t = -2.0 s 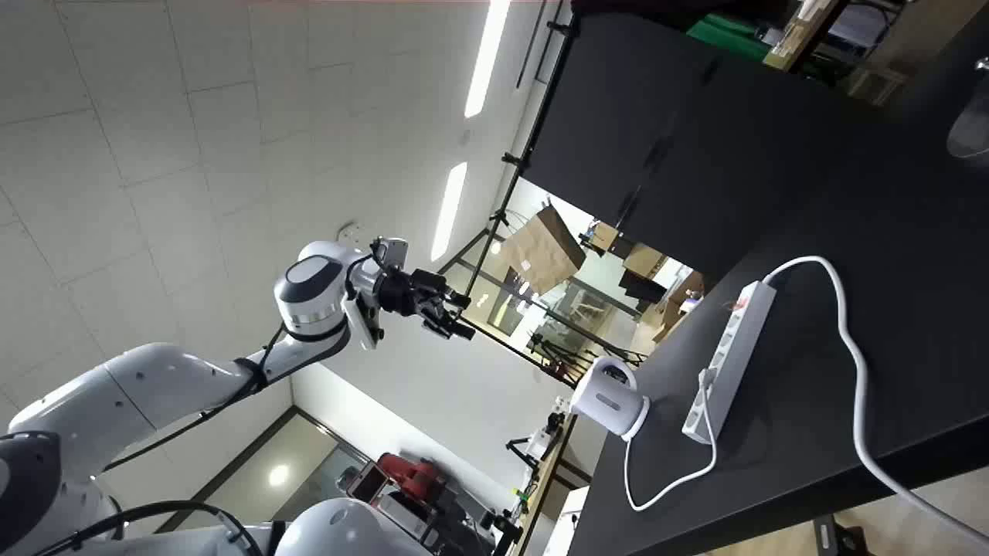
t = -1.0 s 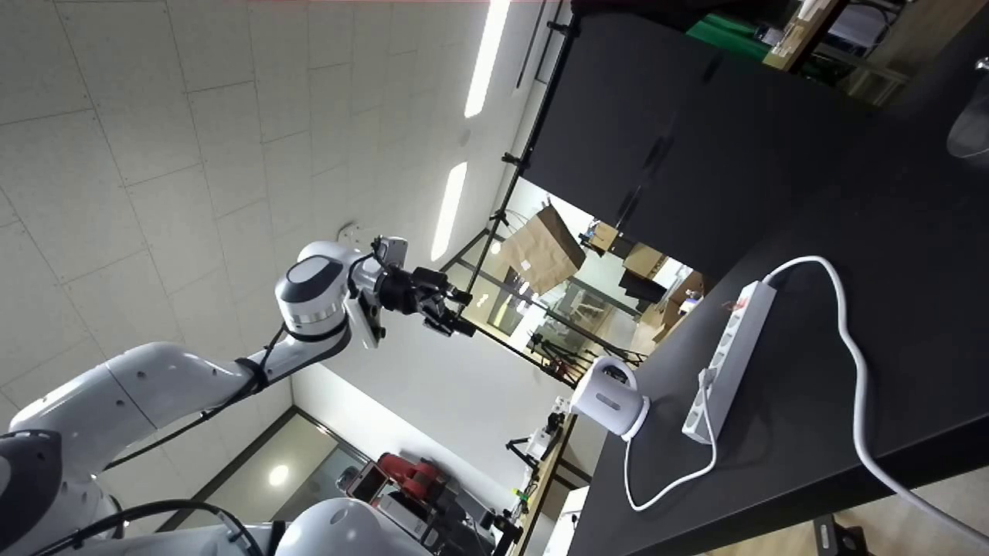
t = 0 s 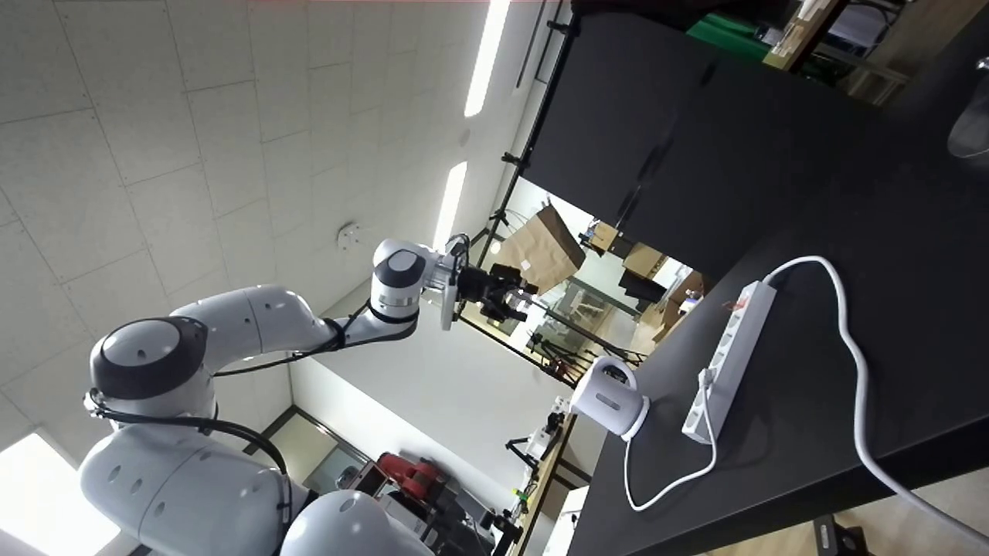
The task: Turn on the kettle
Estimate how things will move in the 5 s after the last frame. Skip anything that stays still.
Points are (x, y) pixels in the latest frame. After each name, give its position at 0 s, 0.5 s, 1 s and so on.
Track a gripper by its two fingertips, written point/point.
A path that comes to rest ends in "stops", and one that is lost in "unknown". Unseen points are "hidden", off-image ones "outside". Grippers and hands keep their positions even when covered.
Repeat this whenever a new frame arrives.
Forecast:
gripper: (537, 292)/(527, 318) (535, 290)/(526, 316) (536, 290)/(526, 316) (548, 275)/(538, 302) (561, 278)/(551, 304) (563, 294)/(552, 315) (567, 309)/(562, 317) (564, 323)/(564, 324) stops

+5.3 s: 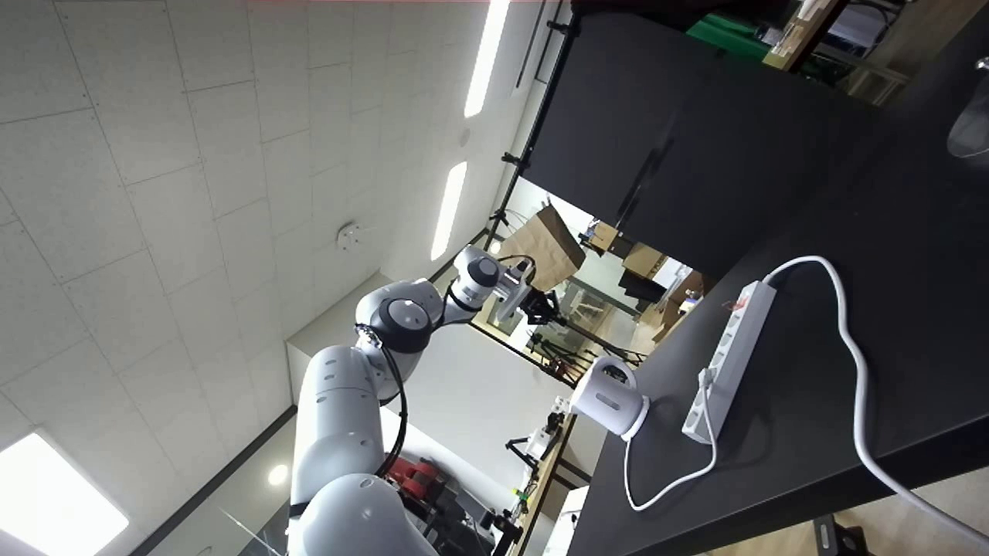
gripper: (566, 325)/(566, 325) (574, 333)/(574, 333) (580, 343)/(580, 343) (586, 351)/(586, 351) (591, 355)/(591, 355) stops

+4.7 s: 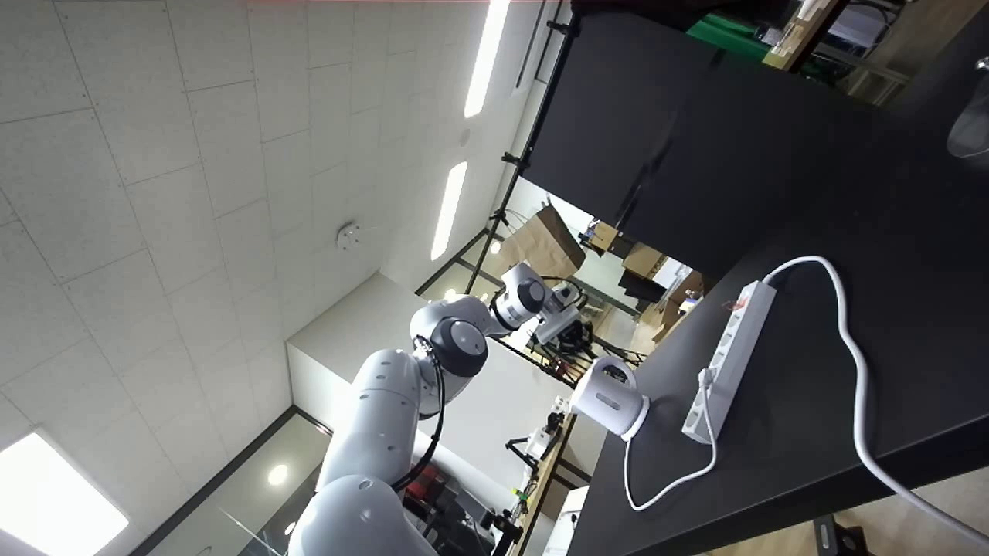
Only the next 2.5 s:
gripper: (595, 358)/(594, 358) (596, 358)/(596, 359) (593, 363)/(593, 363) (588, 367)/(588, 367) (569, 343)/(565, 348) (562, 320)/(551, 337)

